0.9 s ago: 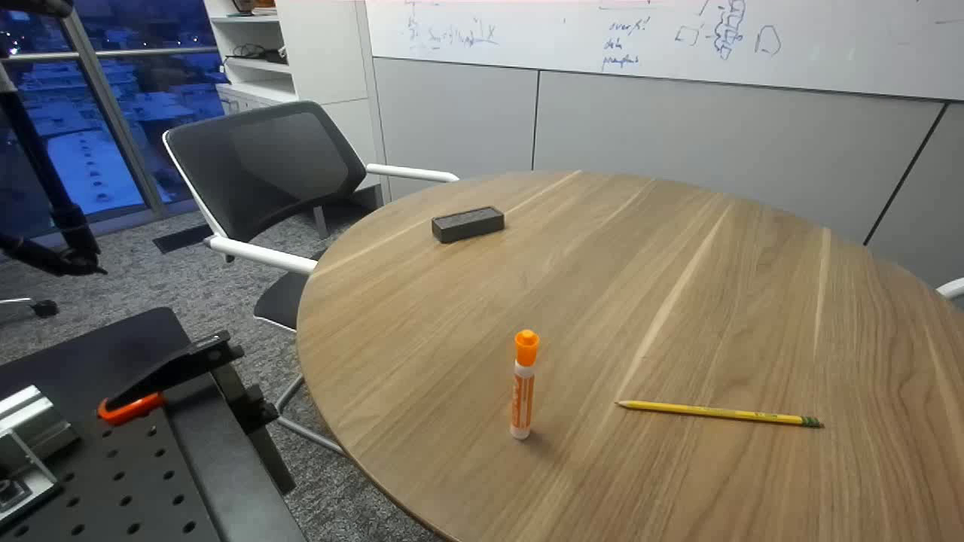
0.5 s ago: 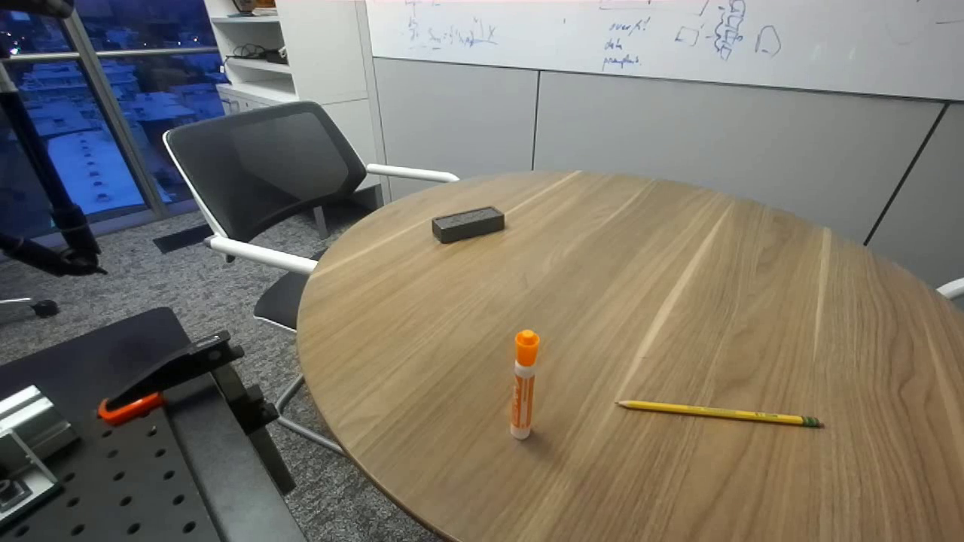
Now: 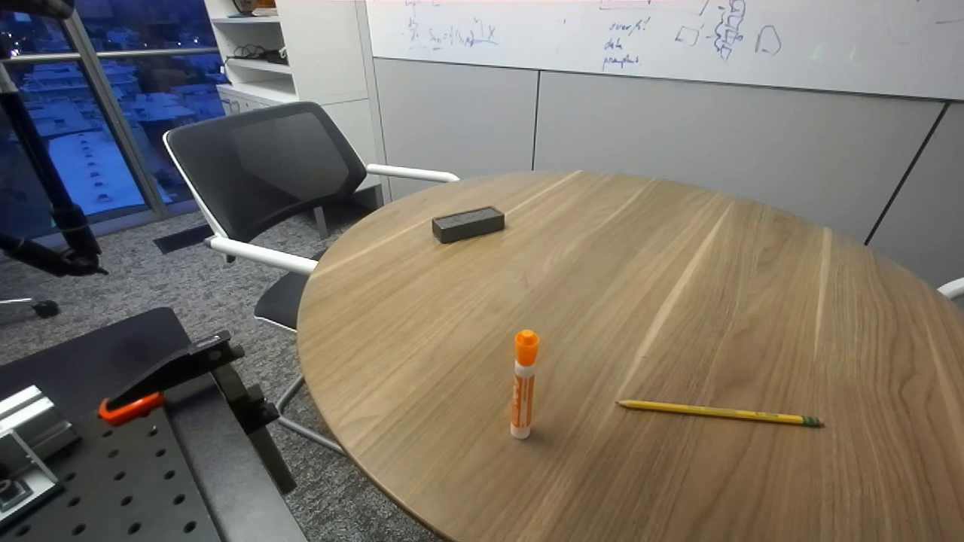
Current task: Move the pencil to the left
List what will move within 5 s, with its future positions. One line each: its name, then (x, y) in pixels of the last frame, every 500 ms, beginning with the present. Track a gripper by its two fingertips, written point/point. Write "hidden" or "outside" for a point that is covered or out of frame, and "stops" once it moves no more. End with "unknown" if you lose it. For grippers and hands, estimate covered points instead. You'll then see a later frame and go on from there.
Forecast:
yellow pencil: (720, 413) (720, 413) (720, 413) (720, 413) (720, 413) (720, 413) (720, 413) (685, 321) (651, 229) (496, 210) (339, 253)
gripper: outside (632, 136)/(596, 101) (687, 301)/(648, 249) (720, 399)/(676, 336) (733, 445)/(688, 377) (741, 457)/(699, 395) (737, 439)/(720, 414) (729, 404)/(723, 395) (668, 236)/(660, 231) (510, 209)/(503, 206) (350, 251)/(346, 248)

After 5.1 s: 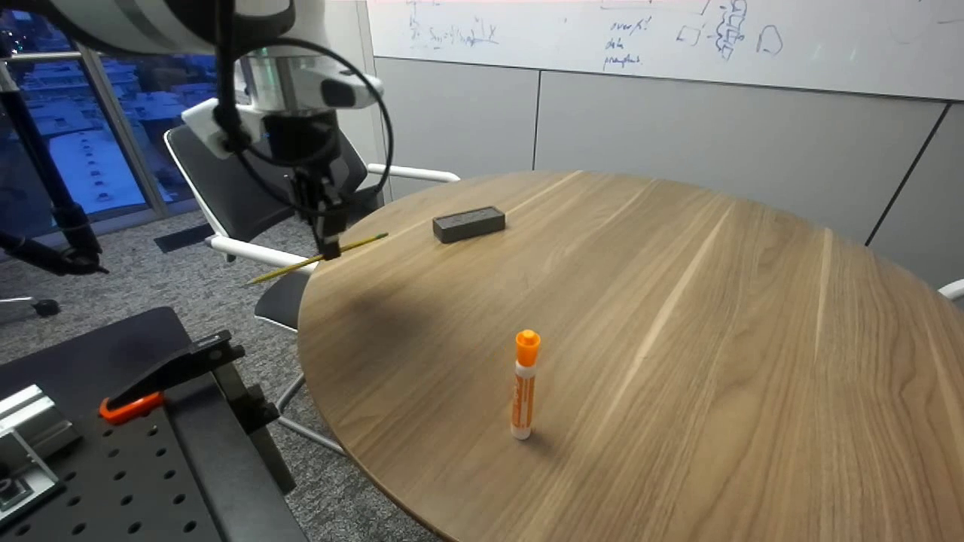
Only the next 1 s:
yellow pencil: (318, 259) (365, 265) (412, 272)
gripper: (334, 256)/(330, 252) (359, 255)/(356, 252) (435, 262)/(432, 259)

